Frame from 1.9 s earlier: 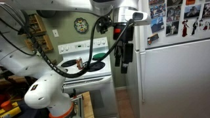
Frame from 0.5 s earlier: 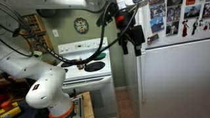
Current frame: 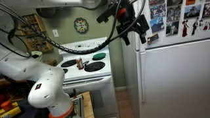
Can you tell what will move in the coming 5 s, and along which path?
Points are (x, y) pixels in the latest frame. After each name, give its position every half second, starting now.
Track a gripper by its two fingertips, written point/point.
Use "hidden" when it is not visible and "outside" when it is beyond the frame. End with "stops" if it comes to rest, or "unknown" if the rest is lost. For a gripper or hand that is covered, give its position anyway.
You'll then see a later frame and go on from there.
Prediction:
gripper: (144, 43)/(129, 45) (144, 43)/(129, 45) (144, 43)/(129, 45) (143, 33)/(128, 37) (138, 30)/(124, 33) (142, 26)/(129, 29) (146, 24)/(133, 27) (149, 25)/(136, 27) (153, 26)/(140, 27) (153, 26)/(141, 27) (155, 26)/(143, 27)

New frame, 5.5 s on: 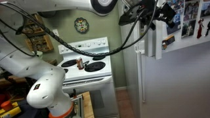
white freezer door with photos: (180, 25) (182, 26) (185, 28) stops
gripper: (173, 27)/(156, 29) (192, 28)/(168, 31) (186, 28)/(162, 32) (171, 29)/(147, 35) (138, 19)/(120, 28) (124, 21)/(109, 28) (123, 21)/(108, 28) (98, 24)/(86, 28) (91, 28)/(80, 31) (87, 33)/(77, 35) (82, 43)/(73, 43)

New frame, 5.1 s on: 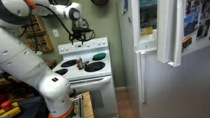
gripper: (82, 44)/(73, 45) (83, 45)/(74, 45) (83, 45)/(74, 46) (81, 51)/(73, 51) (81, 54)/(73, 54) (82, 54)/(73, 54) (82, 55)/(74, 55) (82, 57)/(74, 57) (83, 58)/(75, 58) (83, 59)/(76, 59) (83, 61)/(76, 61)

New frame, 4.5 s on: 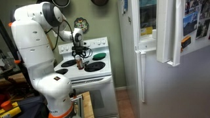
gripper: (83, 59)/(76, 59) (83, 61)/(76, 61) (82, 61)/(77, 61) (81, 62)/(78, 62) (84, 58)/(77, 59) (84, 58)/(77, 59) (86, 55)/(78, 57) (85, 53)/(78, 55) (84, 55)/(76, 57) (84, 60)/(76, 62) (83, 62)/(75, 64)

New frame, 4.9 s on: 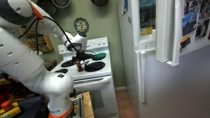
ketchup bottle with white cap: (79, 65) (79, 65) (79, 65) (80, 64) (80, 63) (80, 62) (80, 59) (81, 59) (84, 58) (91, 54) (94, 53)
gripper: (83, 61)/(75, 64) (84, 63)/(76, 65) (84, 65)/(76, 66) (84, 64)/(77, 65) (83, 64)/(79, 65) (82, 63)/(79, 64) (82, 60)/(79, 61) (83, 61)/(79, 62) (88, 58)/(84, 59) (94, 54)/(90, 54) (94, 54)/(90, 54)

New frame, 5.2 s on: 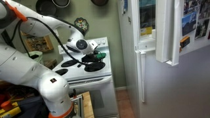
ketchup bottle with white cap: (94, 53) (103, 51) (113, 48) (115, 48) (119, 47) (123, 42) (129, 35) (129, 37) (132, 36) (139, 34) (148, 33)
gripper: (95, 54)/(91, 54) (105, 52)/(101, 51) (114, 51)/(111, 50) (117, 51)/(113, 50) (121, 51)/(117, 50) (125, 47)/(121, 45) (131, 39)/(127, 38) (131, 41)/(126, 40) (134, 40)/(129, 39) (142, 39)/(137, 38) (151, 38)/(145, 36)

